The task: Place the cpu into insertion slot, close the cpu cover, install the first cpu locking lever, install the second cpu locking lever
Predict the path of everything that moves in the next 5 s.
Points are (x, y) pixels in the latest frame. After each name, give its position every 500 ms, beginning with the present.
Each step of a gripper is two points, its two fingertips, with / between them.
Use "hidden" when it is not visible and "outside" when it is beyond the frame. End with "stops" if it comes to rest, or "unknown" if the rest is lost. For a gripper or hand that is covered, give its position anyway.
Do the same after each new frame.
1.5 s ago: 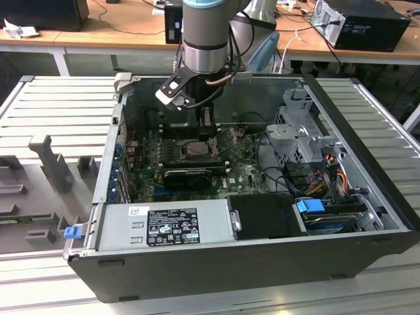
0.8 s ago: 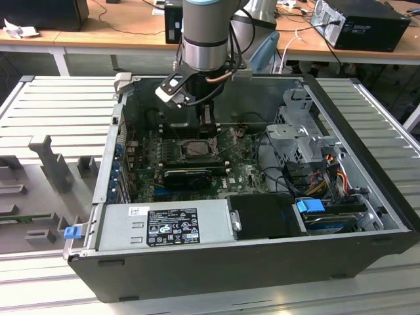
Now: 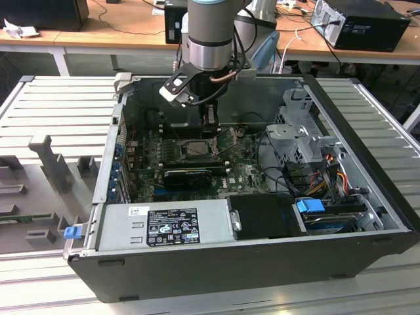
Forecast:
gripper: (206, 145)/(206, 145) (209, 145)/(209, 144) (212, 145)/(212, 145) (213, 144)/(213, 144) (213, 143)/(213, 142) (213, 142)/(213, 142) (213, 141)/(213, 141) (213, 141)/(213, 140) (213, 139)/(213, 139) (213, 137)/(213, 137) (218, 137)/(218, 137)

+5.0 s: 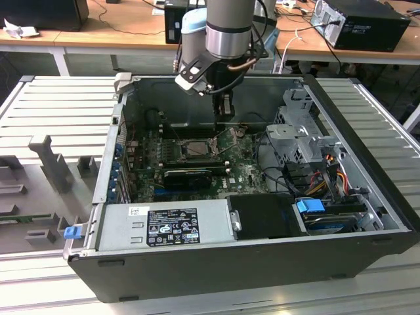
gripper: (218, 137)/(218, 137) (225, 137)/(225, 136) (229, 136)/(229, 136) (231, 137)/(231, 136) (238, 137)/(238, 137) (245, 140)/(245, 140) (242, 142)/(242, 142) (240, 142)/(240, 142) (238, 142)/(238, 142) stops

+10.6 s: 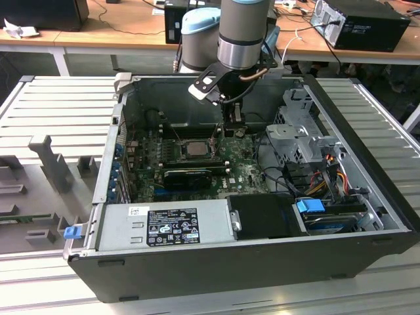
metal CPU socket cover: (217, 137) (216, 137) (216, 137) (215, 137) (213, 137) (209, 139) (199, 147) stops
gripper: (227, 143)/(227, 142) (227, 143)/(227, 142) (226, 143)/(226, 143) (225, 143)/(225, 143) (222, 143)/(222, 143) (219, 143)/(219, 143) (216, 143)/(216, 143) (215, 146)/(215, 146) (210, 147)/(210, 147) (202, 149)/(202, 149) (200, 149)/(200, 149)

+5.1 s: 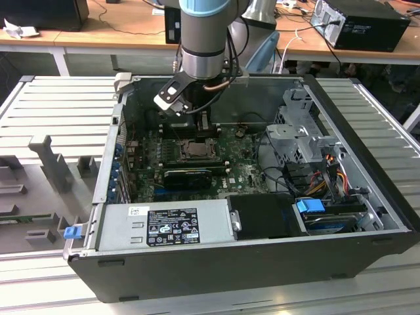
gripper: (199, 149)/(199, 149) (198, 149)/(198, 149) (197, 149)/(197, 149) (197, 149)/(197, 148) (196, 149)/(196, 148) (196, 148)/(196, 148) (196, 147)/(196, 147) (196, 144)/(196, 144) (197, 143)/(196, 143) (197, 141)/(197, 141) (197, 138)/(197, 138)

